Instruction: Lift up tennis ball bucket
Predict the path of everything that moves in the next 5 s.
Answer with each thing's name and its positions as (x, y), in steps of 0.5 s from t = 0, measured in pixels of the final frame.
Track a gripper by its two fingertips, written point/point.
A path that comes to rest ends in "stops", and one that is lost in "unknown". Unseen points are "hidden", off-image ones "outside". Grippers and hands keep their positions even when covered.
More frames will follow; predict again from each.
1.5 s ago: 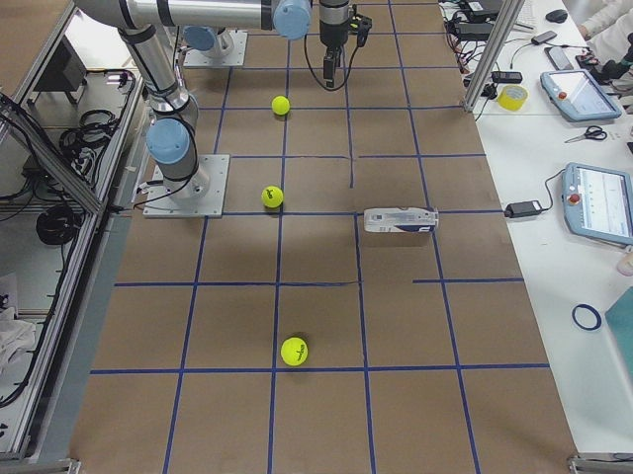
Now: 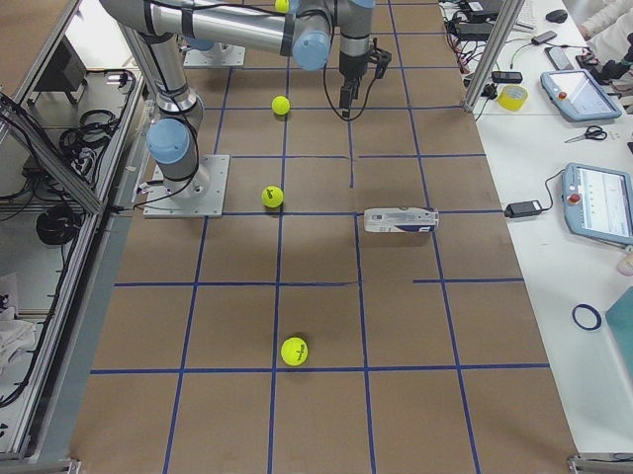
white tennis ball can: (401, 220) (401, 220) (401, 220) (400, 220) (400, 219) (400, 218) (402, 214) (404, 209) (399, 175) (392, 132) (382, 109)
robot's right gripper: (353, 100)/(345, 116) (380, 149)/(373, 168) (409, 180)/(407, 201) (414, 201)/(417, 223) (410, 205)/(415, 227) (412, 209)/(418, 230) (412, 211)/(418, 231) (417, 209)/(421, 221) (419, 168)/(424, 179) (408, 112)/(417, 118) (391, 87)/(403, 91)

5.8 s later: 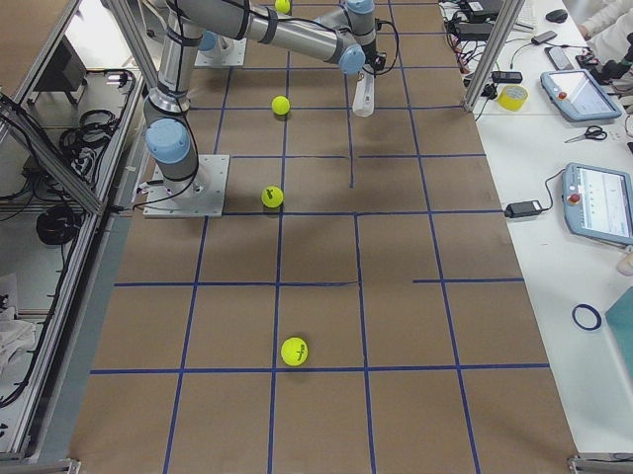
white tennis ball can: (364, 94) (360, 93) (355, 93) (350, 92) stops
robot's left gripper: outside outside outside outside outside outside outside (347, 11)/(347, 19) (353, 34)/(355, 37) (356, 52)/(360, 50) (356, 63)/(361, 60)
robot's right gripper: (361, 77)/(374, 77) (353, 76)/(367, 76) (348, 78)/(370, 78) (347, 75)/(370, 75) (353, 68)/(376, 72) (362, 69)/(385, 79) (350, 65)/(373, 79) (331, 62)/(353, 77) (330, 61)/(346, 80) (334, 64)/(344, 82) (334, 63)/(339, 82)

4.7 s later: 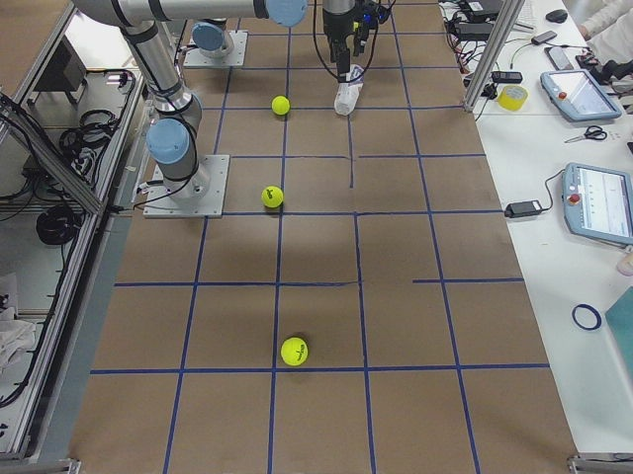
white tennis ball can: (349, 91) (349, 90) (348, 90) (353, 82) (359, 73) (365, 63) (366, 54) (372, 53) (377, 56) stops
robot's left gripper: (356, 57)/(361, 54) (355, 68)/(359, 65) (356, 71)/(357, 70) (360, 64)/(360, 64) (369, 43)/(369, 43) (375, 31)/(375, 31) (371, 33)/(371, 33) (378, 30)/(378, 30) (381, 42)/(381, 42) (380, 47)/(380, 49) (383, 33)/(382, 50)

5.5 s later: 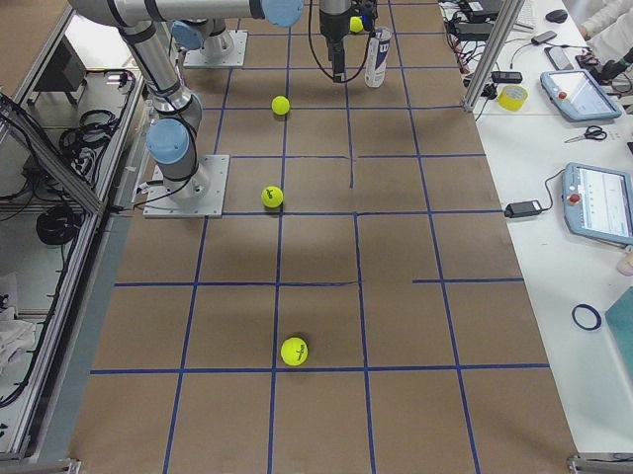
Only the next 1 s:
robot's left gripper: (376, 20)/(375, 37) outside/(347, 11) outside

